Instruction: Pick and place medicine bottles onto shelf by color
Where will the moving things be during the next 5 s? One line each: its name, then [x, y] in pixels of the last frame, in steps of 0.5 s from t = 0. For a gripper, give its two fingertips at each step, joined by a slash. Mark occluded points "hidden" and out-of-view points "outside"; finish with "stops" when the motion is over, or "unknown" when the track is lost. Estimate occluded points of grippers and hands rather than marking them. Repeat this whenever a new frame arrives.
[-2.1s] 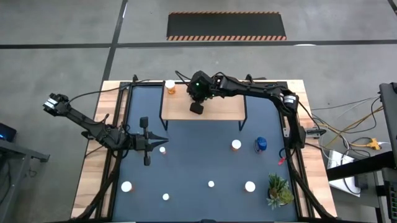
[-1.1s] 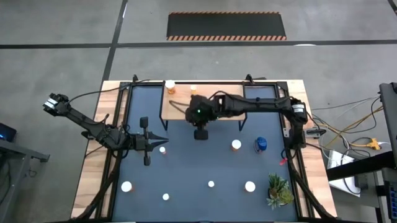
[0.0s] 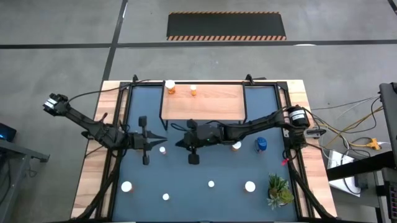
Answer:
small pink bottle with white cap: [163, 151] [163, 151] hidden hidden hidden hidden hidden hidden hidden [191, 98] [193, 98]
robot's right gripper: [176, 144]/[176, 144] [166, 148]/[166, 147] [162, 154]/[162, 144] [161, 153]/[162, 143] [161, 153]/[161, 148] [163, 153]/[163, 148] [175, 152]/[174, 147] [183, 133]/[183, 128] [186, 106]/[187, 102] [189, 98]/[191, 95] [191, 99]/[193, 95]

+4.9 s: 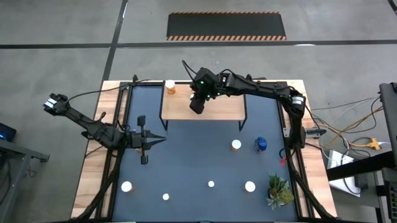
robot's right gripper: [191, 99]/[193, 95] [191, 100]/[194, 94] [191, 94]/[194, 88] [191, 86]/[191, 86] [192, 86]/[192, 86] stops

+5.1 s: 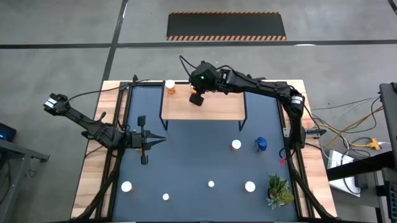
robot's right gripper: [192, 84]/[192, 84] [204, 99]/[204, 99] [197, 99]/[197, 99] [196, 99]/[196, 99] [195, 100]/[195, 100] [199, 105]/[199, 105] [208, 134]/[208, 134] [217, 145]/[217, 145] [209, 157]/[209, 156] [213, 179]/[210, 169] [213, 187]/[211, 176]

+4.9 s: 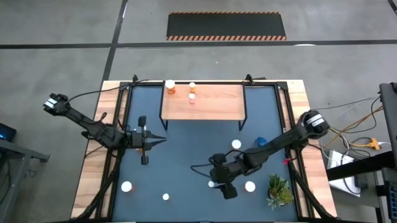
small pale yellow bottle with white cap: [211, 185] hidden hidden hidden hidden [191, 111] [192, 110] stops
robot's right gripper: [214, 187]/[211, 176] [212, 187]/[209, 178] [210, 186]/[208, 181] [201, 180]/[200, 175] [184, 135]/[185, 130] [190, 109]/[192, 105] [191, 107]/[193, 103] [192, 108]/[194, 104] [191, 107]/[195, 101] [199, 107]/[201, 104] [198, 108]/[198, 107]

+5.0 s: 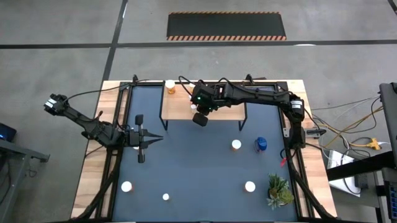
robot's left gripper: [163, 137]/[163, 138] [163, 137]/[163, 138] [163, 137]/[163, 138] [166, 140]/[166, 140] [171, 153]/[171, 154] [142, 150]/[143, 150] [138, 147]/[142, 149] [133, 145]/[142, 150] [133, 145]/[142, 150] [132, 144]/[143, 150] [128, 142]/[141, 147]
robot's right gripper: [198, 108]/[198, 107] [197, 108]/[197, 107] [198, 111]/[198, 110] [203, 151]/[203, 150] [212, 161]/[211, 159] [216, 160]/[215, 159] [216, 160]/[215, 159] [216, 159]/[215, 158] [214, 156]/[214, 155] stops

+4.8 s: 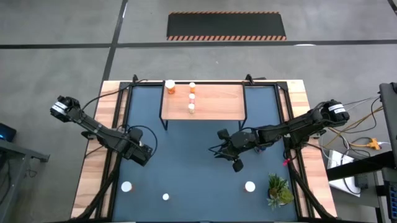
robot's left gripper: [130, 143]/[142, 149] [130, 141]/[142, 145] [129, 140]/[142, 144] [131, 141]/[142, 145] [133, 142]/[140, 144] [148, 146]/[154, 150] [191, 155]/[195, 162] [186, 154]/[190, 160] [185, 152]/[190, 161] [187, 152]/[187, 164] [186, 156]/[184, 167]
robot's right gripper: [214, 156]/[214, 155] [214, 156]/[214, 155] [214, 156]/[214, 155] [214, 156]/[214, 155] [214, 156]/[214, 155] [214, 156]/[214, 155] [214, 156]/[214, 155] [214, 156]/[214, 155] [212, 156]/[212, 155] [209, 159]/[208, 152] [198, 164]/[196, 154]

